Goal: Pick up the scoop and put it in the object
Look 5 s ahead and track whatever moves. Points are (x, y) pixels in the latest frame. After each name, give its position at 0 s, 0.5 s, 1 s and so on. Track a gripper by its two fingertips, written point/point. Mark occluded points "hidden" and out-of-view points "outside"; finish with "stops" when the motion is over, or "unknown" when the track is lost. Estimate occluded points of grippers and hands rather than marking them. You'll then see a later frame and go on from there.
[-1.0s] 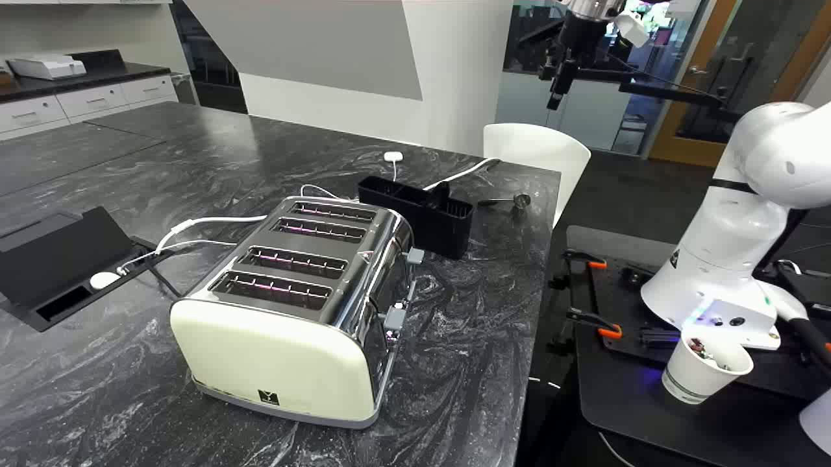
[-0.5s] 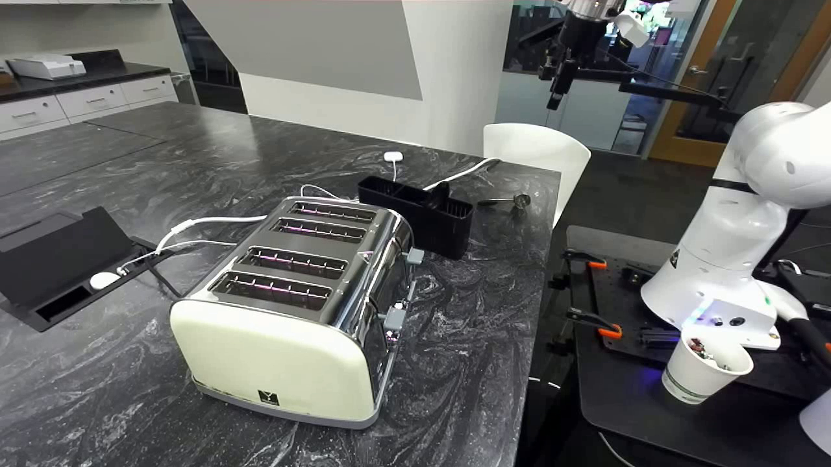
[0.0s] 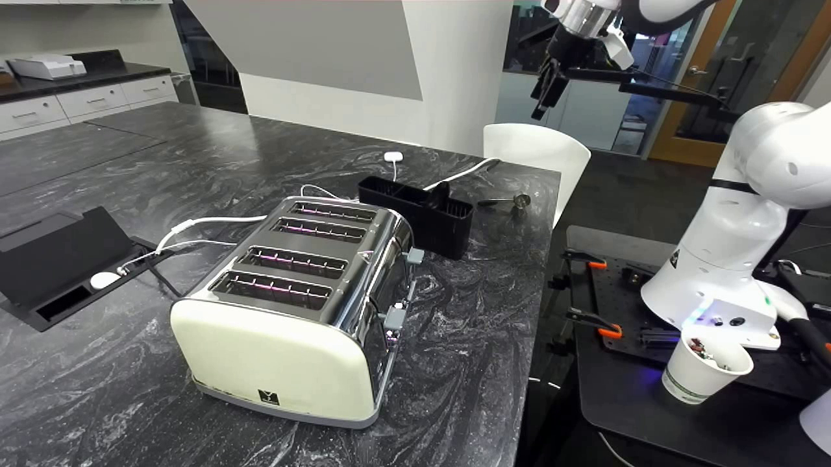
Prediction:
metal scoop with black handle: (505, 202) (505, 202) (505, 202) (505, 202) (505, 202) (505, 202) (504, 202) (502, 191) (498, 157) (493, 125) (471, 114)
gripper: (533, 98)/(534, 117) (503, 125)/(508, 148) (512, 167)/(522, 189) (517, 179)/(526, 201) (516, 188)/(523, 209) (509, 188)/(517, 208) (507, 195)/(513, 210) (506, 205)/(507, 207) (506, 187)/(506, 187) (497, 124)/(497, 124) (468, 105)/(469, 106)

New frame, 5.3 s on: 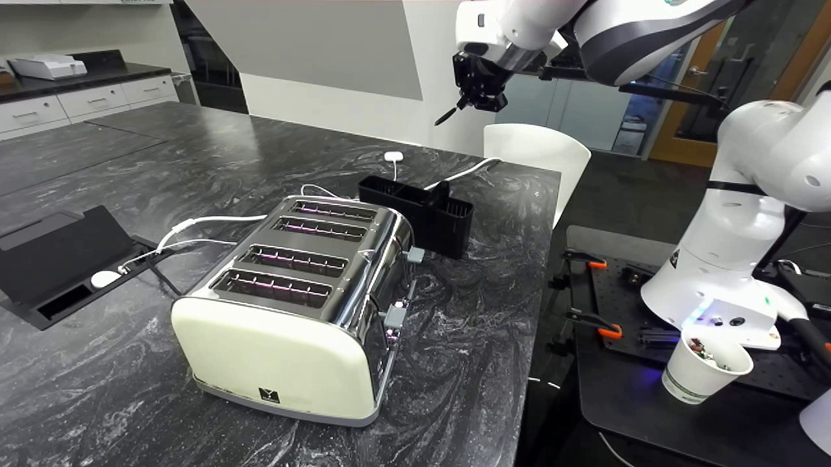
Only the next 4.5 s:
metal scoop with black handle: (460, 108) (456, 111) (434, 114) (408, 136) (394, 152) (388, 165) (388, 175) (384, 180) (379, 184) (374, 187)
gripper: (460, 105)/(461, 105) (458, 107)/(459, 107) (436, 108)/(437, 109) (407, 131)/(408, 131) (390, 143)/(391, 143) (388, 159)/(389, 159) (389, 162)/(390, 163) (372, 164)/(389, 168) (355, 140)/(394, 151) (373, 85)/(411, 103)

